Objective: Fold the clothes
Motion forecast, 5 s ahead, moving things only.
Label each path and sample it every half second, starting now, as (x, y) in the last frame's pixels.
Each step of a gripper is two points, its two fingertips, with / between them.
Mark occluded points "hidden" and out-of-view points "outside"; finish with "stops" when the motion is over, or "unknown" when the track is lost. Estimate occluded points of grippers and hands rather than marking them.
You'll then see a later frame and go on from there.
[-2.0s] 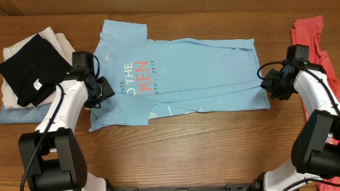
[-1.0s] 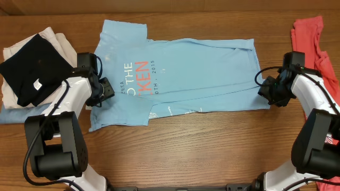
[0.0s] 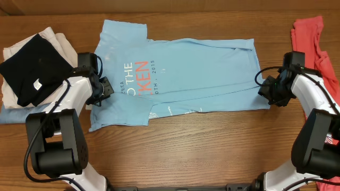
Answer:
robot's left gripper: (102, 96)/(105, 95) (101, 97)/(104, 96) (103, 97)/(103, 97) (102, 95)/(102, 95) (102, 89)/(102, 89) (100, 82)/(100, 82) (98, 82)/(98, 82) (96, 85)/(96, 85) (100, 89)/(105, 86) (120, 101)/(126, 98) (117, 111)/(123, 109)
robot's right gripper: (260, 94)/(269, 99) (261, 95)/(270, 100) (261, 95)/(271, 100) (262, 94)/(271, 100) (262, 93)/(271, 99) (262, 93)/(271, 98) (262, 92)/(271, 98) (262, 92)/(271, 97) (262, 93)/(271, 98) (258, 105)/(267, 111) (267, 122)/(267, 122)

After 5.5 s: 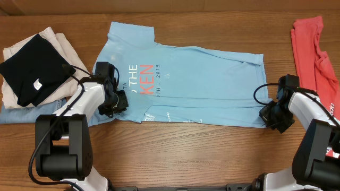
robot's left gripper: (117, 111)/(123, 109) (117, 109)/(125, 105) (124, 104)/(132, 100) (136, 101)/(144, 100) (144, 99)/(153, 100) (144, 102)/(150, 105) (144, 105)/(150, 107) (146, 105)/(146, 105) (143, 93)/(143, 93) (143, 100)/(147, 101) (143, 101)/(149, 102)
robot's right gripper: (268, 126)/(268, 126) (270, 127)/(273, 130) (278, 110)/(285, 116) stops

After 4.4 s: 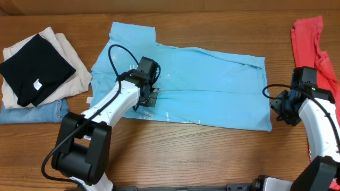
robot's left gripper: (143, 100)/(147, 100) (143, 100)/(149, 101) (141, 104)/(147, 105) (142, 108)/(151, 110) (121, 108)/(135, 108) (103, 119)/(117, 115) (100, 123)/(113, 119) (92, 124)/(105, 119) (84, 123)/(98, 117) (87, 120)/(95, 116) (88, 122)/(96, 118)
robot's right gripper: (278, 109)/(284, 116) (278, 109)/(284, 116) (278, 109)/(284, 116) (277, 111)/(284, 118) (272, 115)/(280, 122) (263, 121)/(273, 130) stops

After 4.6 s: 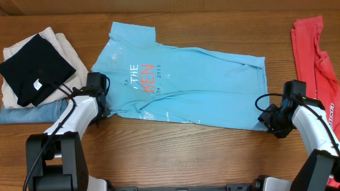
light blue printed t-shirt: (175, 85) (174, 86) (173, 86) (171, 89) (169, 91) (170, 92) (175, 96) (180, 99) stops
robot's left gripper: (85, 121)/(93, 117) (89, 122)/(98, 118) (91, 125)/(91, 125) (86, 137)/(86, 137) (84, 136)/(85, 136) (81, 138)/(86, 136) (78, 138)/(83, 135) (80, 137)/(82, 136) (79, 106)/(99, 96) (101, 57)/(121, 54) (113, 48)/(129, 45)
robot's right gripper: (262, 122)/(271, 130) (262, 122)/(271, 130) (262, 122)/(271, 131) (262, 118)/(270, 125) (255, 106)/(260, 110) (254, 113)/(259, 116) (259, 119)/(263, 123) (268, 128)/(273, 134) (271, 100)/(283, 111) (264, 98)/(276, 109) (263, 98)/(275, 109)

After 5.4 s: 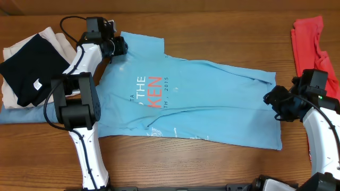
robot's left gripper: (119, 48)/(127, 46) (123, 51)/(124, 51) (124, 54)/(124, 54) (124, 54)/(124, 54) (124, 54)/(124, 54) (124, 54)/(124, 54) (123, 54)/(124, 54) (123, 54)/(124, 54) (123, 55)/(123, 55) (111, 41)/(111, 41) (106, 57)/(106, 57)
robot's right gripper: (264, 97)/(275, 107) (268, 94)/(273, 99) (262, 80)/(269, 86) (265, 76)/(272, 81) (264, 77)/(272, 83) (265, 76)/(272, 81) (264, 73)/(271, 78) (269, 74)/(271, 76) (272, 79)/(273, 79) (277, 76)/(277, 76) (279, 86)/(279, 87)

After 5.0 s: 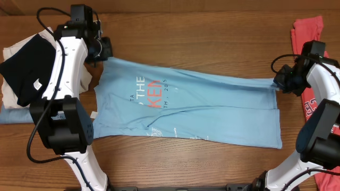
light blue printed t-shirt: (183, 105) (185, 109) (185, 109) (185, 110) (185, 110) (185, 110) (185, 110) (185, 110) (185, 113) (186, 114) (187, 115)
robot's left gripper: (106, 57)/(106, 57) (106, 71)/(106, 71) (106, 71)/(106, 71) (110, 72)/(110, 72) (111, 71)/(111, 71) (111, 71)/(111, 71) (111, 72)/(111, 72) (108, 72)/(108, 72) (105, 83)/(105, 83) (106, 96)/(106, 96) (108, 110)/(108, 110)
robot's right gripper: (279, 86)/(279, 87) (293, 92)/(293, 93) (289, 86)/(290, 87) (293, 81)/(294, 83) (270, 88)/(276, 93) (262, 99)/(267, 104) (268, 98)/(270, 100) (278, 95)/(278, 95) (283, 96)/(283, 96) (287, 109)/(287, 109) (287, 117)/(288, 118)

